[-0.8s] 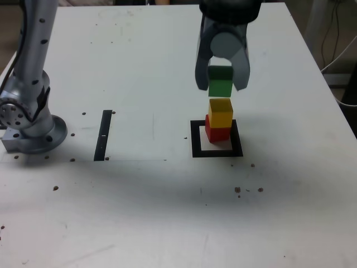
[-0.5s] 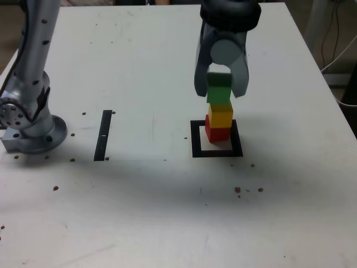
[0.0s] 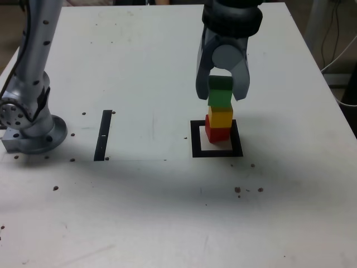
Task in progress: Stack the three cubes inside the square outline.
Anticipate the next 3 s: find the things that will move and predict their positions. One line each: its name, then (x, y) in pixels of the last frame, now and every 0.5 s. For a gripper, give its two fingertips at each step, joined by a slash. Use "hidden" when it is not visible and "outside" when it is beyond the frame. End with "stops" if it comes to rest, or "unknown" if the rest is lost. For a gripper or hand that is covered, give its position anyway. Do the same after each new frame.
green cube: (220, 92) (218, 94) (222, 99) stops
gripper: (224, 96)/(212, 94) (228, 101)/(209, 98) (260, 109)/(210, 101) (255, 98)/(203, 92) (207, 73)/(152, 69) (146, 110)/(95, 100) (130, 131)/(82, 121)

